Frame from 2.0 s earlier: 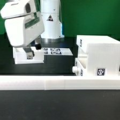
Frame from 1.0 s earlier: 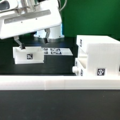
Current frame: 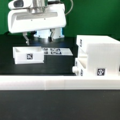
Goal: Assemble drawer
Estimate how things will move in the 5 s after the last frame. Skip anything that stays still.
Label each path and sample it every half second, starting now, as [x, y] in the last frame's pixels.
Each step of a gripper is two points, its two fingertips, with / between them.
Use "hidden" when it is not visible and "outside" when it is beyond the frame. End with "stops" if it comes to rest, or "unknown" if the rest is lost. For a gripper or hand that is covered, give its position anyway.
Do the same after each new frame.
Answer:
white drawer with knob: [28, 55] [28, 55] [28, 55] [28, 55] [29, 55] [32, 56] [44, 51] [44, 46] [47, 47] [53, 48] [59, 50]
gripper: [31, 44]/[48, 42] [31, 47]/[48, 45] [32, 55]/[48, 53] [32, 57]/[47, 55] [40, 56]/[41, 56] [43, 56]/[44, 56] [55, 51]/[56, 51] [54, 46]/[55, 45] [52, 46]/[52, 46] [50, 47]/[51, 47] [53, 49]/[53, 49]

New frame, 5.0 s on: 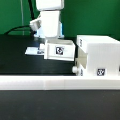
white drawer with knob: [59, 50] [60, 51] [61, 54] [61, 55] [63, 55] [65, 55] [66, 55] [68, 56] [72, 56] [75, 56] [76, 57]
gripper: [53, 49]/[53, 49] [54, 50]/[54, 50] [55, 52]/[55, 52] [55, 53]/[55, 53] [56, 53]/[56, 52] [57, 53]/[57, 53] [57, 54]/[57, 53] [60, 54]/[60, 53] [63, 54]/[63, 54] [66, 55]/[66, 55] [66, 56]/[66, 54]

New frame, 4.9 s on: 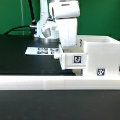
white drawer with knob: [76, 57] [76, 57] [76, 56] [76, 56] [76, 56] [76, 56] [76, 56] [81, 56] [86, 56] [91, 56] [95, 56]
gripper: [66, 55]/[66, 55] [66, 56]/[65, 52] [68, 49]/[66, 44] [56, 40]/[55, 36] [48, 52]/[46, 46] [44, 56]/[43, 49] [49, 63]/[46, 55] [57, 62]/[54, 55] [62, 63]/[59, 55] [75, 63]/[70, 55] [78, 61]/[72, 53]

